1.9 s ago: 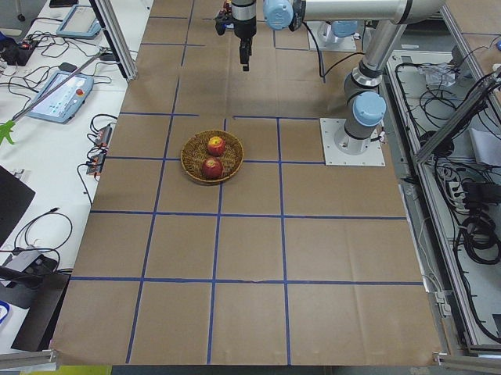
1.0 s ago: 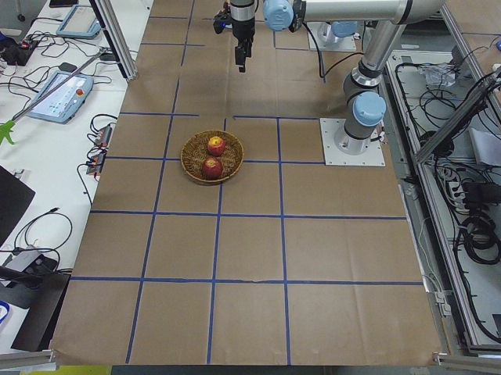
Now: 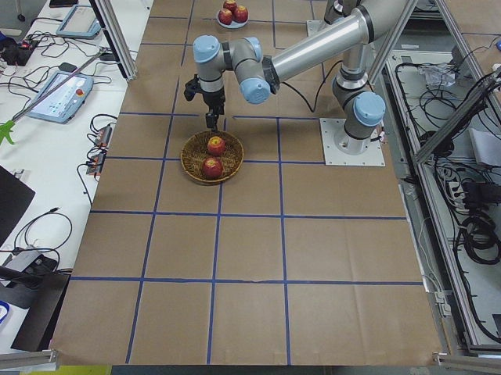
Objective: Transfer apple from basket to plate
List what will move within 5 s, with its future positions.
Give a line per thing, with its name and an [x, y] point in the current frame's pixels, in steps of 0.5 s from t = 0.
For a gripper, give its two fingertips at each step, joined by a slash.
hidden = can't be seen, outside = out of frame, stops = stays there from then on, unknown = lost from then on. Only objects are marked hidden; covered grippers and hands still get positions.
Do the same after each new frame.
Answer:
red-yellow apple: [216, 146] [216, 146] [215, 145] [215, 144] [216, 128] [219, 103] [221, 79] [225, 75] stops
robot's left gripper: [216, 131]/[222, 115] [211, 147]/[218, 131] [215, 153]/[221, 137] [215, 154]/[220, 141] [204, 132]/[208, 122] [212, 91]/[213, 83] [223, 83]/[223, 75] [228, 82]/[228, 75] [230, 83]/[229, 76] [229, 81]/[228, 69] [223, 76]/[224, 63]

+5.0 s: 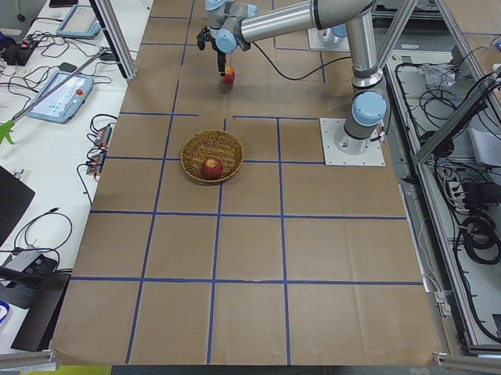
red-yellow apple: [228, 75] [228, 75] [228, 75] [228, 75] [228, 75] [228, 75] [227, 74] [225, 65] [223, 56] hidden hidden
robot's left gripper: [223, 76]/[224, 63] [234, 64]/[236, 49] [252, 63]/[257, 48] [258, 68]/[262, 53] stops
robot's right gripper: outside outside outside [225, 31]/[229, 19] [222, 57]/[226, 45] [223, 69]/[226, 58] [226, 79]/[229, 68] [226, 81]/[229, 71] [222, 73]/[225, 66] [220, 32]/[223, 26] outside

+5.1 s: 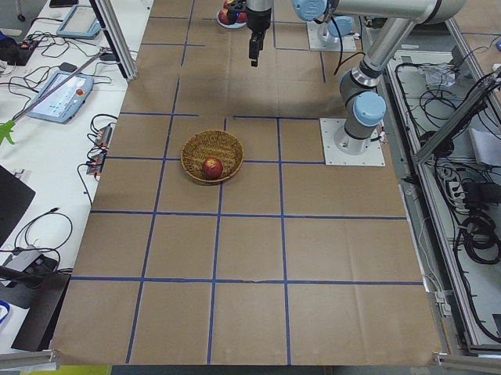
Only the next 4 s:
robot's right gripper: outside outside [231, 2]/outside [231, 5]/outside [231, 4]/outside outside outside outside outside

